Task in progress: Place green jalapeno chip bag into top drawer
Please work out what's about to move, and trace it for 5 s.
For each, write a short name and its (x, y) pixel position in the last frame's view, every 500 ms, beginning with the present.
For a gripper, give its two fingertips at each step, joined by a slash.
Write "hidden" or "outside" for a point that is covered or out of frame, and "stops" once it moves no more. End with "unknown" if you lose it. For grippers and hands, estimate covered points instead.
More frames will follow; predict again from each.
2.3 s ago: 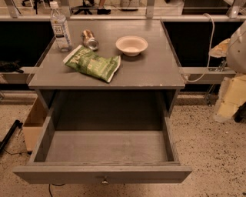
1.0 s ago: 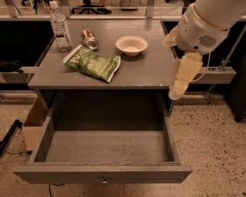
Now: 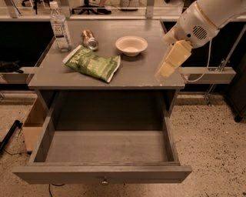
robot gripper with yellow fingers: (159, 79)/(161, 42) (158, 78)/(161, 42) (153, 76)/(160, 41) (145, 70)/(156, 37) (132, 58)/(148, 30) (125, 59)/(142, 31) (124, 58)/(141, 31) (116, 59)/(132, 32) (106, 64)/(121, 38) (99, 70)/(112, 43) (95, 73)/(107, 46)

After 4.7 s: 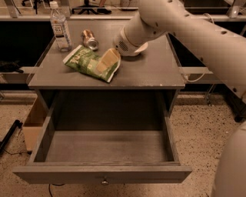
robot gripper with yellow fingers: (97, 72)/(110, 45) (94, 73)/(106, 46) (90, 73)/(101, 46) (83, 71)/(94, 45) (78, 72)/(88, 45) (78, 76)/(88, 49) (79, 78)/(88, 52) (82, 73)/(88, 55) (83, 70)/(87, 60) (83, 69)/(86, 62) (83, 68)/(86, 62)

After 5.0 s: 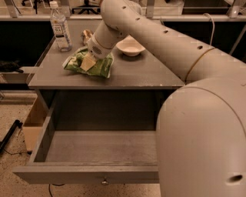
green jalapeno chip bag: (90, 62) (104, 65) (123, 72) (140, 80) (153, 87) (160, 97) (152, 111) (142, 122) (134, 128) (129, 128) (123, 128)
robot gripper with yellow fingers: (83, 68)/(86, 62) (95, 69)/(98, 62) (113, 74)/(116, 67) (128, 81)/(131, 74) (141, 87)/(144, 80) (148, 96)/(150, 89) (141, 109)/(143, 102) (132, 121)/(134, 114) (125, 128)/(127, 121) (119, 128)/(121, 122) (113, 128)/(116, 122)

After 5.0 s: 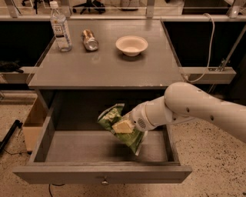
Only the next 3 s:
green jalapeno chip bag: (123, 128) (123, 132) (122, 132) (120, 130) (119, 129) (119, 130) (118, 132)
robot gripper with yellow fingers: (113, 128)/(116, 122) (114, 132)/(116, 126) (113, 132)/(115, 126) (111, 130)/(113, 124) (110, 129)/(113, 124) (109, 131)/(113, 122) (106, 135)/(112, 119)

